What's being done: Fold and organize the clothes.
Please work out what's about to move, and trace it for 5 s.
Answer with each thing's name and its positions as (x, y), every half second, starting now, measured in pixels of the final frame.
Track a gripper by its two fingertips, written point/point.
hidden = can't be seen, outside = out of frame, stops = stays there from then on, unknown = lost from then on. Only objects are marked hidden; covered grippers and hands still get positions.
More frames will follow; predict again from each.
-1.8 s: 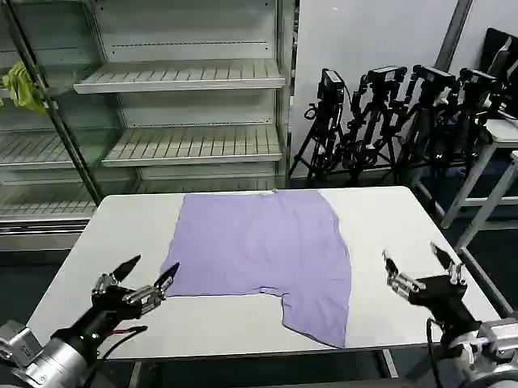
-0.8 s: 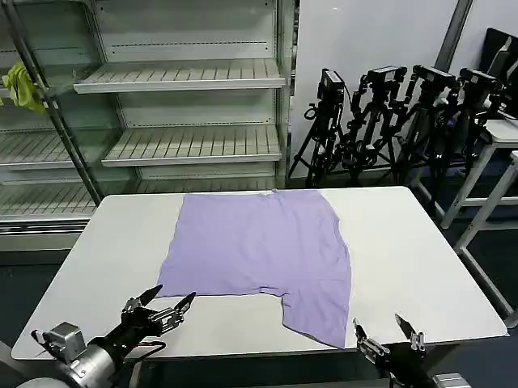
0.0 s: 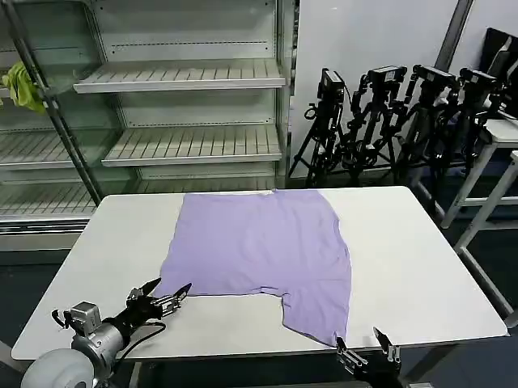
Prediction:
purple T-shirt: (263, 253) (263, 253) (263, 253) (263, 253) (263, 253) (263, 253) (264, 254) (265, 258) (268, 264) (267, 258) (265, 252)
robot's left gripper: (162, 279)/(187, 282) (157, 280)/(182, 283) (156, 284)/(181, 288) (155, 284)/(180, 287) (159, 285)/(175, 288) (165, 288)/(167, 289) (165, 289)/(166, 289) (164, 291)/(165, 291) (160, 293)/(161, 293) (163, 286)/(164, 286) (165, 268)/(166, 268)
robot's right gripper: (335, 331)/(368, 329) (327, 334)/(358, 330) (321, 336)/(352, 332) (319, 335)/(348, 331) (322, 335)/(337, 333) (330, 340)/(330, 340) (331, 343)/(331, 343) (339, 349)/(339, 349) (350, 330)/(350, 330) (358, 296)/(358, 296) (353, 268)/(353, 268)

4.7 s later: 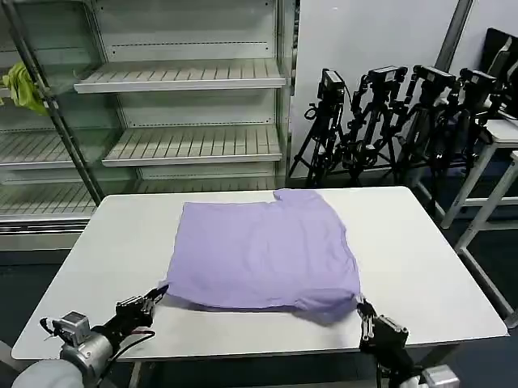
purple T-shirt: (266, 256) (264, 250) (263, 243) (261, 237) stops
robot's left gripper: (165, 280)/(166, 280) (164, 259)/(165, 259) (166, 251)/(167, 251) (166, 249)/(167, 249) (172, 250)/(173, 251) (173, 248)/(174, 248) (162, 247)/(186, 251) (154, 243)/(178, 247) (143, 244)/(167, 247) (138, 243)/(163, 246) (160, 261)/(185, 264)
robot's right gripper: (357, 285)/(357, 285) (351, 257)/(351, 257) (347, 234)/(347, 234) (337, 224)/(337, 224) (330, 221)/(330, 221) (335, 214)/(335, 214) (319, 218)/(344, 208) (333, 217)/(358, 208) (346, 216)/(372, 208) (352, 233)/(380, 225) (346, 259)/(373, 251)

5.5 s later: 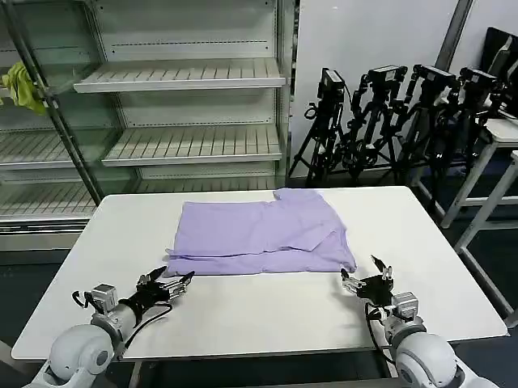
purple T-shirt: (261, 236) (261, 236) (262, 237) (263, 237) (265, 240) (269, 248) (273, 268) (277, 285) (279, 293) stops
robot's left gripper: (168, 265)/(192, 268) (168, 267)/(190, 271) (177, 269)/(179, 269) (177, 269)/(178, 270) (174, 272)/(175, 272) (170, 285)/(172, 286) (165, 310)/(168, 311) (166, 337)/(168, 338) (156, 337)/(185, 348) (154, 325)/(184, 337) (143, 282)/(173, 291)
robot's right gripper: (342, 266)/(368, 259) (346, 266)/(350, 265) (348, 268)/(348, 268) (348, 268)/(348, 268) (353, 269)/(353, 269) (364, 278)/(364, 278) (378, 306)/(378, 306) (385, 336)/(385, 336) (375, 343)/(404, 327) (376, 332)/(406, 316) (381, 280)/(413, 268)

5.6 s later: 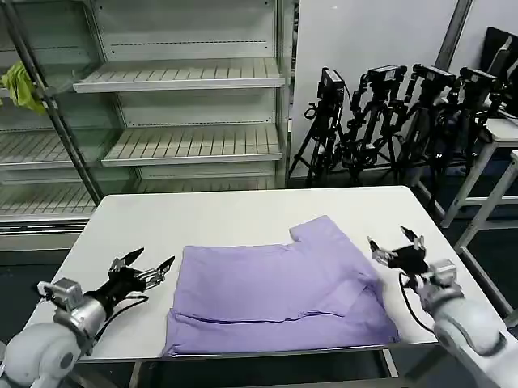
robot's left gripper: (147, 244)/(173, 250) (163, 236)/(187, 242) (169, 235)/(192, 240) (177, 238)/(200, 243) (184, 239)/(205, 244) (181, 240)/(202, 245) (188, 243)/(198, 245) (188, 244)/(194, 245) (189, 244)/(191, 245) (189, 244)/(191, 244) (185, 242)/(187, 242)
robot's right gripper: (361, 225)/(387, 218) (322, 205)/(344, 201) (309, 207)/(331, 204) (310, 210)/(332, 206) (313, 213)/(335, 209) (312, 216)/(333, 213) (314, 219)/(334, 216) (320, 220)/(327, 219) (325, 222)/(327, 221) (327, 221)/(327, 221) (333, 216)/(333, 216)

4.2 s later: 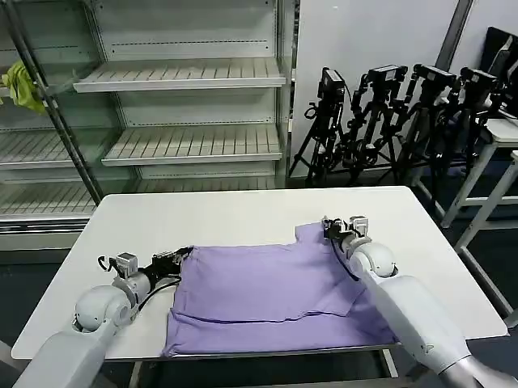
purple T-shirt: (280, 294) (280, 294) (280, 293) (281, 291) (281, 297) (280, 303) (279, 308) (279, 313) stops
robot's left gripper: (190, 245)/(191, 245) (188, 242)/(190, 243) (184, 242)/(186, 242) (181, 243)/(183, 243) (178, 248)/(180, 249) (175, 258)/(177, 259) (170, 267)/(172, 268) (169, 283)/(171, 284) (167, 291)/(176, 296) (159, 293)/(171, 299) (145, 276)/(163, 283)
robot's right gripper: (326, 221)/(326, 221) (329, 220)/(329, 220) (337, 213)/(337, 213) (349, 209)/(349, 209) (355, 226)/(355, 226) (363, 233)/(363, 233) (365, 245)/(365, 245) (365, 263)/(365, 263) (353, 281)/(379, 270) (359, 286)/(387, 273) (371, 257)/(402, 245)

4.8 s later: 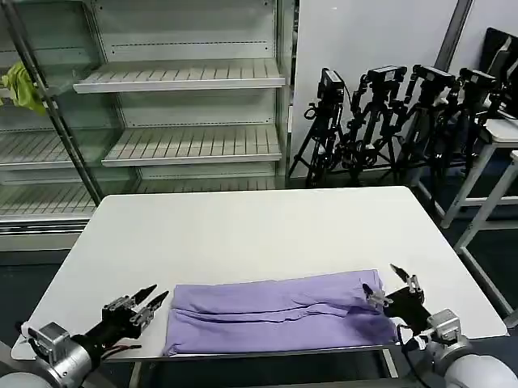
purple T-shirt: (279, 314) (279, 314) (279, 314) (279, 314) (279, 314) (279, 314) (279, 314) (279, 314) (275, 314) (270, 313) (266, 313)
robot's left gripper: (153, 281)/(166, 287) (147, 285)/(167, 291) (158, 302)/(178, 305) (171, 308)/(190, 310) (166, 302)/(185, 304) (170, 307)/(189, 309) (176, 304)/(188, 305) (180, 305)/(185, 306) (183, 304)/(185, 305) (174, 303)/(176, 303) (150, 295)/(176, 297)
robot's right gripper: (366, 273)/(396, 260) (372, 237)/(406, 224) (362, 225)/(399, 211) (356, 229)/(393, 215) (352, 232)/(388, 218) (349, 236)/(386, 223) (348, 240)/(385, 227) (348, 243)/(385, 229) stops

